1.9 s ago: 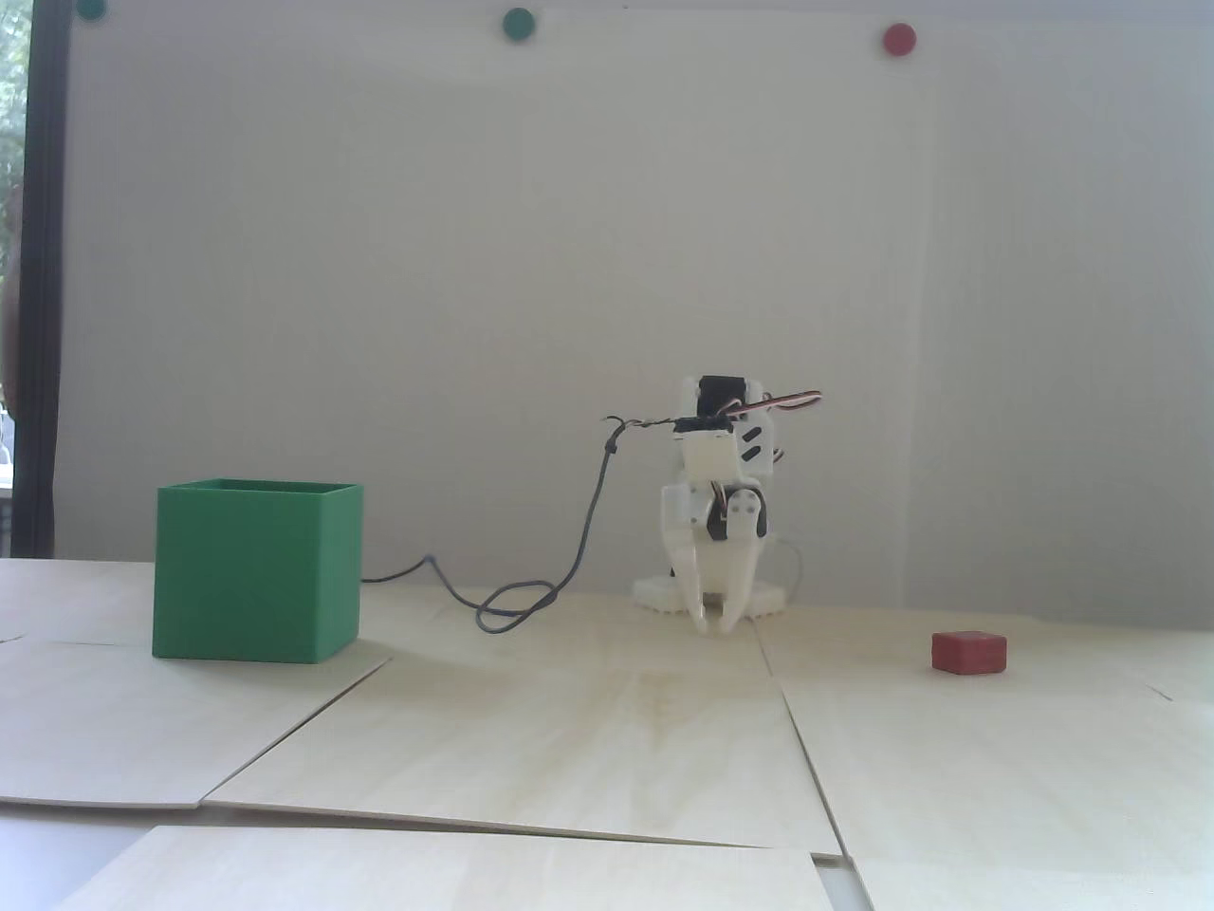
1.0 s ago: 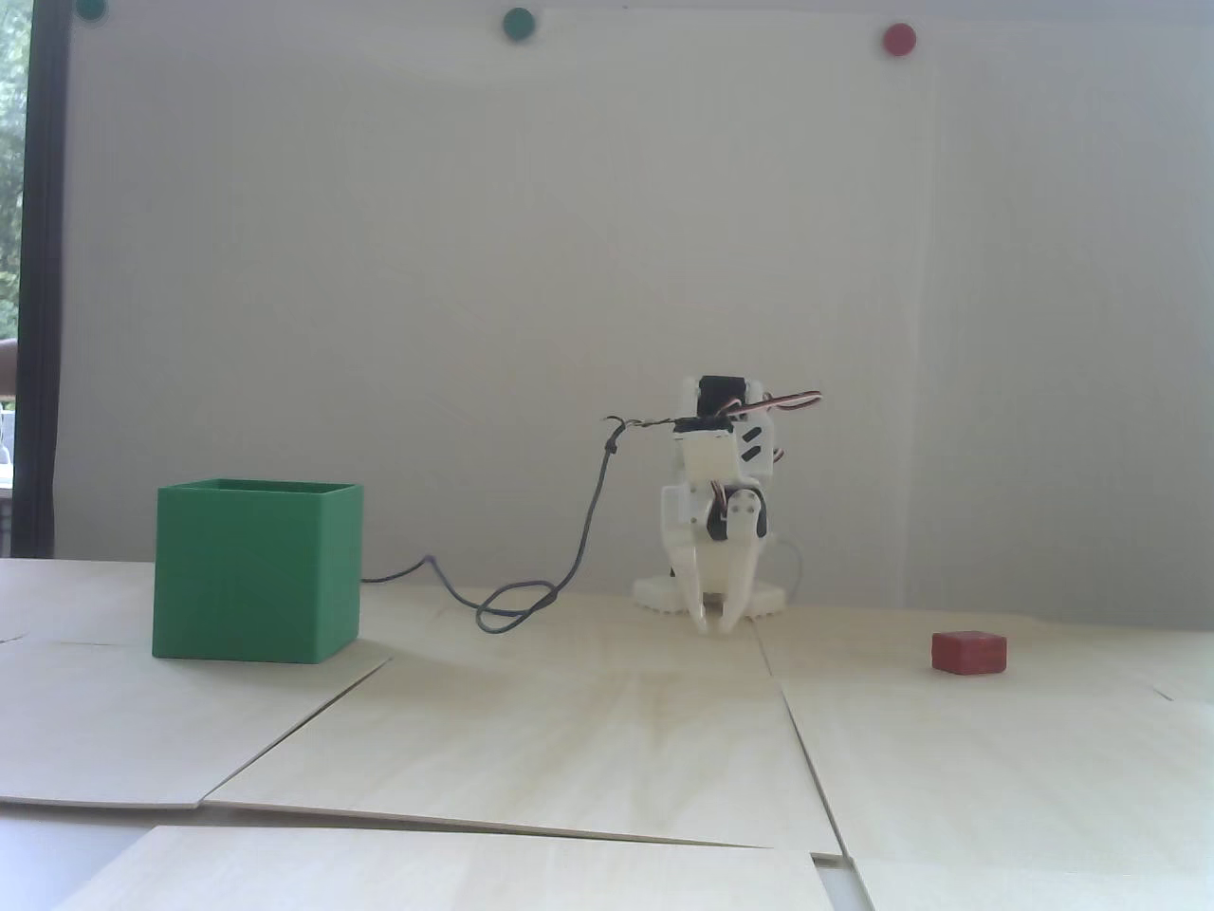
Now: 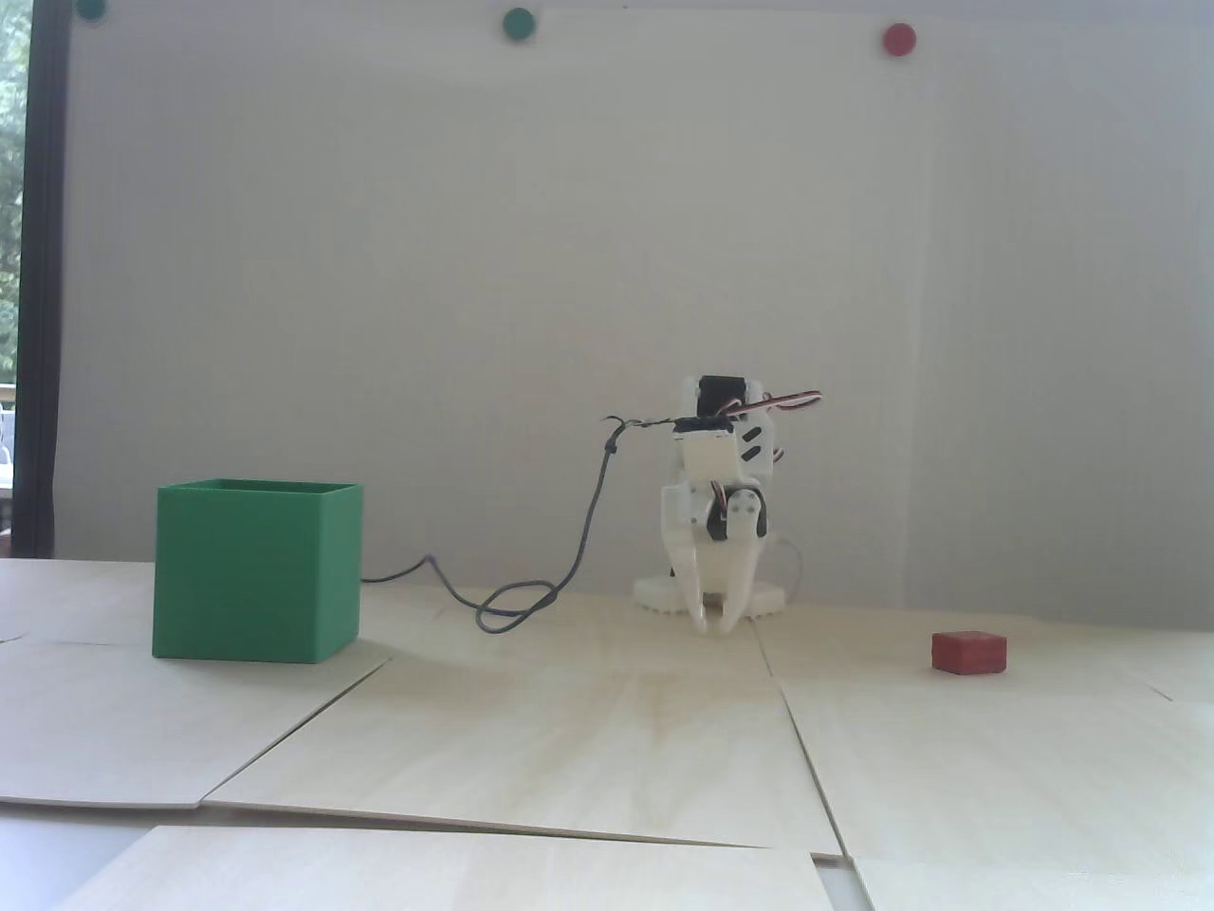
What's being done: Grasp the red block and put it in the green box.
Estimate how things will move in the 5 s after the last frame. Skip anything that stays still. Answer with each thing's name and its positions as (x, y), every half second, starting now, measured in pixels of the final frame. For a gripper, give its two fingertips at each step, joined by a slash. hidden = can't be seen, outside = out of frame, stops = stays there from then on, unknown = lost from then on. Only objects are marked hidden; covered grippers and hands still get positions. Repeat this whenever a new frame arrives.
gripper: (713, 621)/(714, 621) (713, 621)/(714, 621) (729, 620)/(730, 620) (791, 540)/(821, 537) (930, 573)/(962, 572) (945, 625)/(975, 624) (961, 640)/(1004, 639) (985, 634)/(1028, 632) (953, 635)/(999, 634) (950, 635)/(995, 634) (928, 633)/(972, 633)

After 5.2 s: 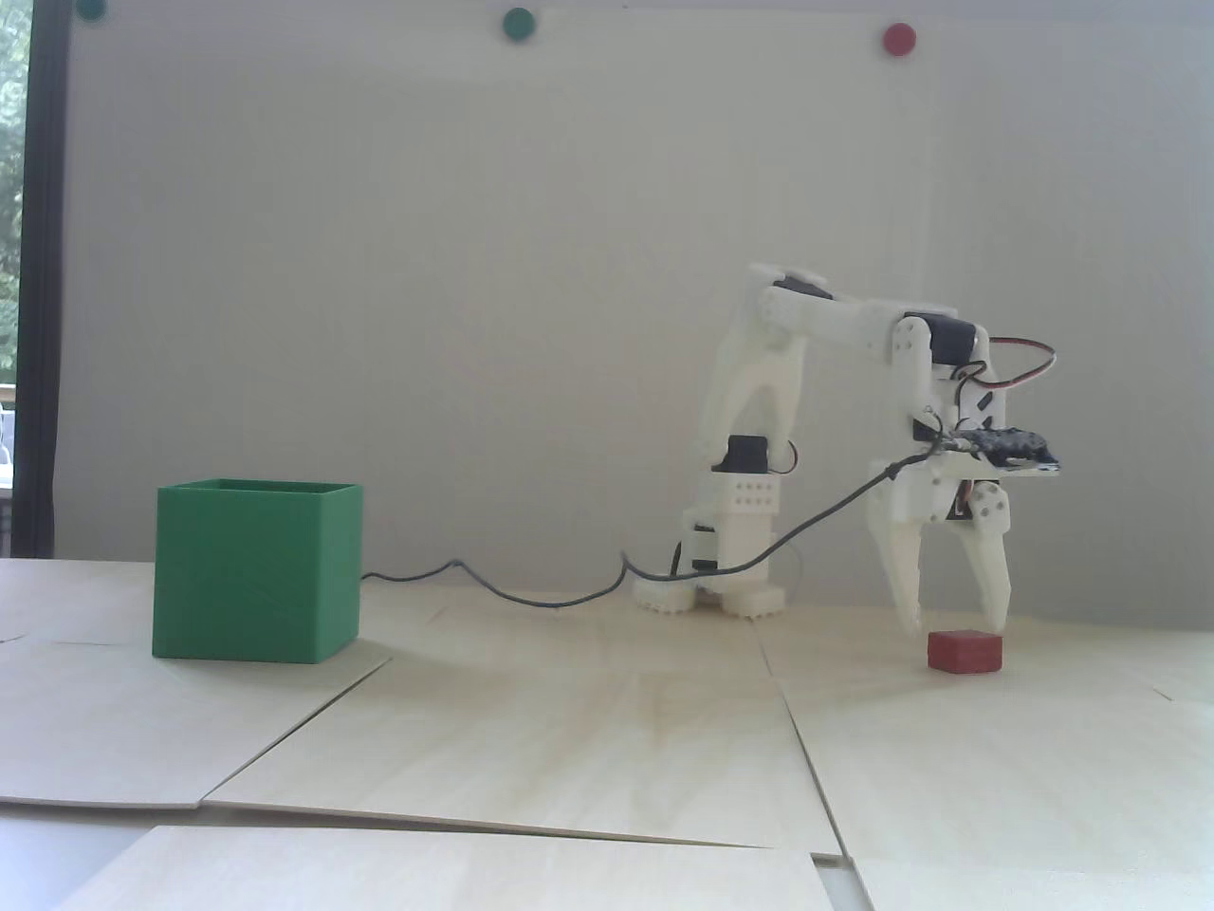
red block: (965, 651) (965, 651) (965, 651) (965, 651) (965, 651) (971, 650) (976, 650) (981, 649) (981, 649) (895, 589) (680, 439)
gripper: (933, 633)/(976, 633) (941, 633)/(984, 633) (967, 632)/(1006, 631) (967, 632)/(1006, 631) (980, 638)/(1018, 636) (993, 657)/(1031, 655) (993, 658)/(1031, 655) (1008, 656)/(1041, 653) (997, 654)/(1027, 651) (984, 649)/(991, 649) (892, 465)/(905, 465)

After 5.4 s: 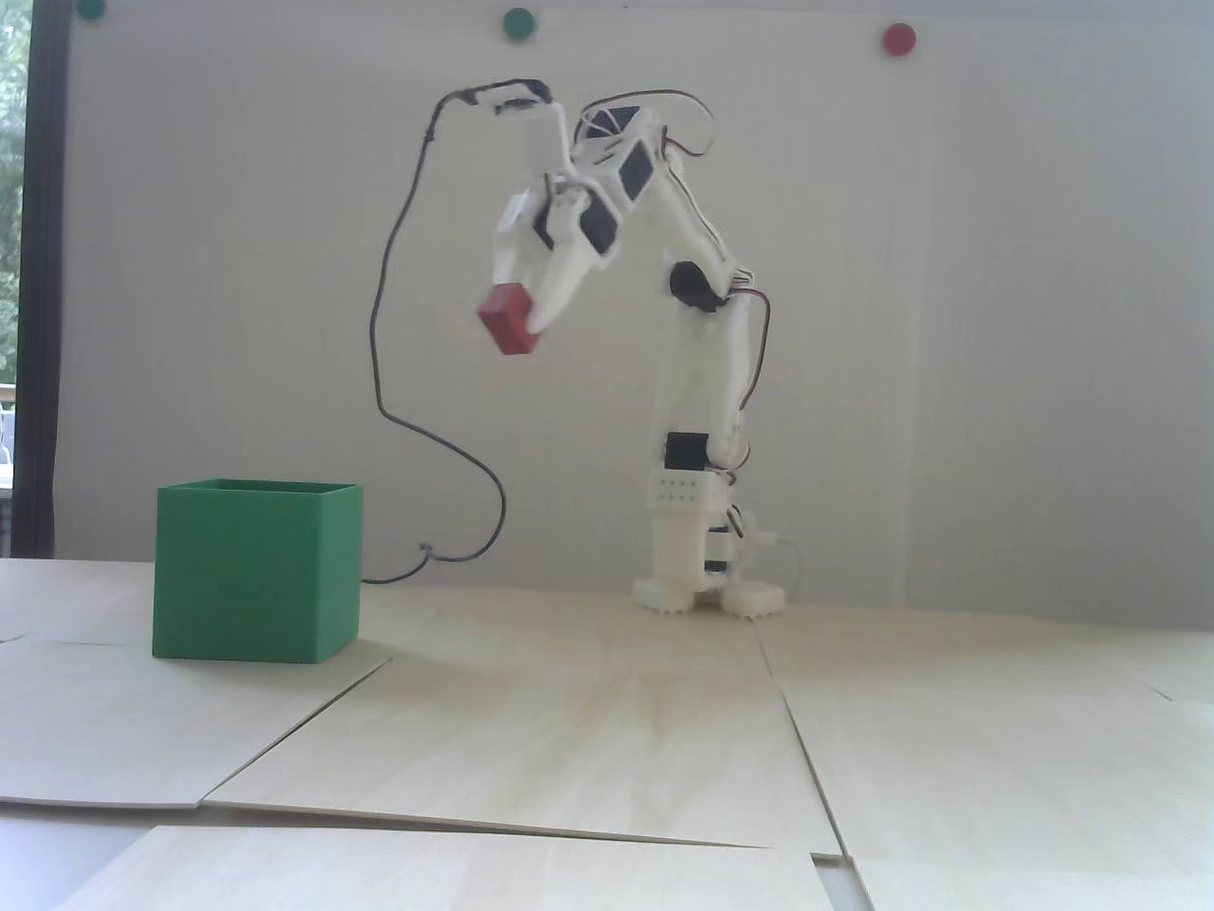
red block: (508, 319) (374, 368) (239, 418) hidden hidden hidden hidden hidden hidden hidden hidden
gripper: (534, 328)/(544, 327) (305, 376)/(311, 376) (240, 398)/(248, 398) (263, 401)/(283, 397) (653, 253)/(653, 253) (789, 535)/(789, 535) (766, 631)/(766, 631) stops

